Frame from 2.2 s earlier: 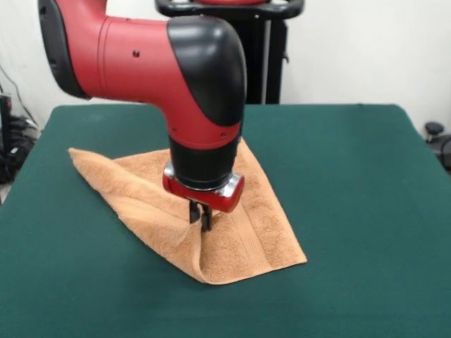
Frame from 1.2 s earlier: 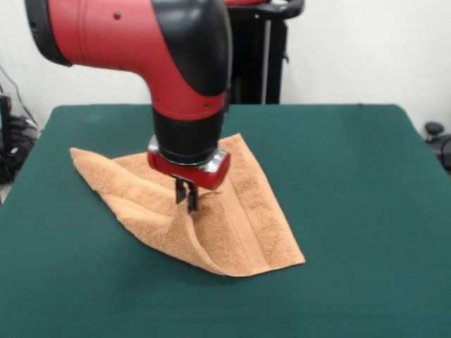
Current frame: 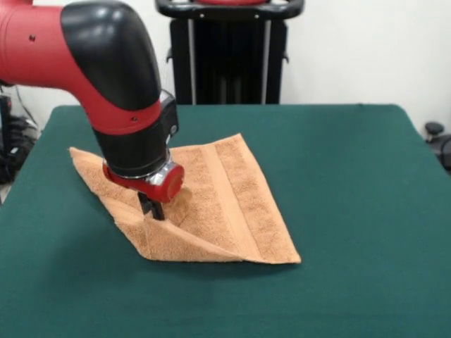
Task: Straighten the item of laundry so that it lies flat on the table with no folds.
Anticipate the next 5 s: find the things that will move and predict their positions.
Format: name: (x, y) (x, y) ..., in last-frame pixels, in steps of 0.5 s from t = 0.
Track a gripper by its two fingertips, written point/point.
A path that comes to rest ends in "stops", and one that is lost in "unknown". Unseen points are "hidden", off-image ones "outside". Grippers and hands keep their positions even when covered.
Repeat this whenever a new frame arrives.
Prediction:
orange towel: (192, 205) (192, 207) (192, 208) (192, 208) (189, 207) (184, 209) (182, 213) stops
gripper: (156, 218)/(156, 218) (165, 230)/(165, 230) (172, 223)/(172, 223) (170, 224)/(170, 224) (153, 226)/(153, 226) (130, 233)/(130, 233) (141, 253)/(118, 241) (139, 253)/(114, 241) (125, 246)/(98, 233) (129, 247)/(102, 234) (139, 246)/(113, 233)

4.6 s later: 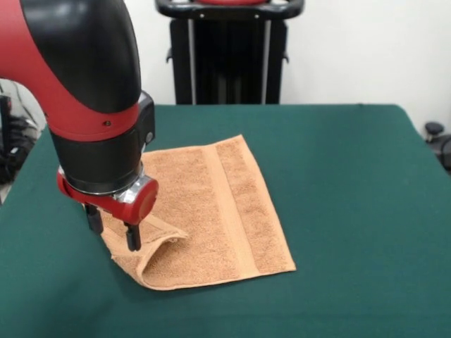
gripper: (132, 246)/(106, 233) (142, 244)/(116, 232) (151, 240)/(125, 228) (159, 237)/(134, 226) (168, 236)/(143, 227) (171, 236)/(146, 227) (171, 231)/(145, 221) (174, 226)/(148, 216) (181, 227)/(154, 217) (183, 229)/(157, 219) (176, 232)/(151, 222)

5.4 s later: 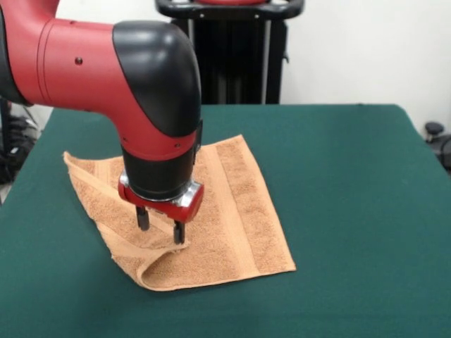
gripper: (176, 241)/(151, 231) (174, 247)/(149, 236) (162, 241)/(162, 241) (160, 243)/(160, 243) (152, 237)/(152, 237) (88, 201)/(88, 201) (49, 189)/(27, 173) (52, 188)/(30, 172) (80, 185)/(58, 171) (110, 179)/(89, 167) (130, 177)/(108, 166)

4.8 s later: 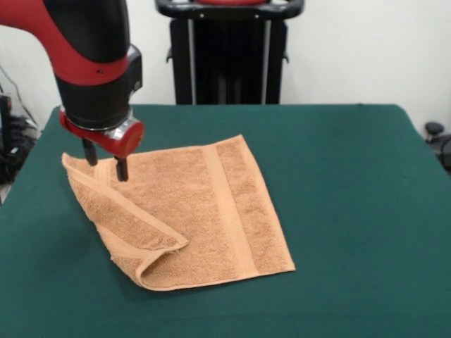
gripper: (117, 178)/(96, 165) (137, 179)/(115, 167) (154, 181)/(131, 170) (169, 183)/(146, 172) (163, 187)/(141, 176) (162, 199)/(141, 187) (165, 207)/(145, 196) stops

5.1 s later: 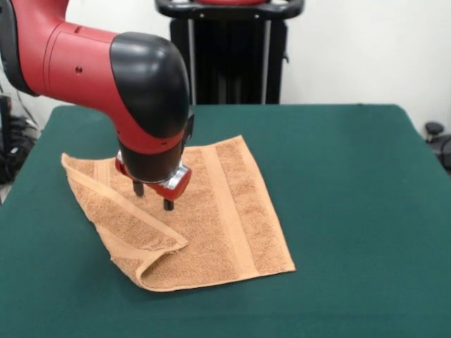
orange towel: (183, 216) (183, 216) (185, 217) (194, 222) (214, 229) (234, 236) (237, 237) (237, 236) (237, 234) stops
gripper: (165, 208)/(145, 196) (166, 208)/(145, 195) (167, 207)/(148, 194) (174, 209)/(155, 195) (192, 217)/(174, 202) (217, 224)/(200, 208) (220, 224)/(203, 208) (219, 222)/(203, 206) (220, 216)/(204, 201) (221, 214)/(206, 199) (223, 209)/(208, 194)

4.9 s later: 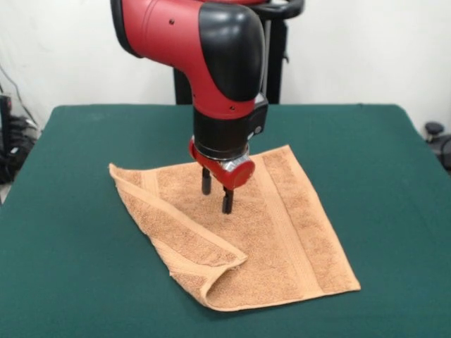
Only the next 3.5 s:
orange towel: (237, 232) (237, 232) (237, 232) (237, 232) (237, 232) (237, 231) (236, 230) (236, 221)
gripper: (223, 209)/(208, 194) (223, 209)/(208, 194) (222, 209)/(209, 194) (222, 209)/(209, 194) (221, 209)/(209, 194) (221, 208)/(209, 193) (220, 205)/(209, 191) (221, 200)/(211, 186)

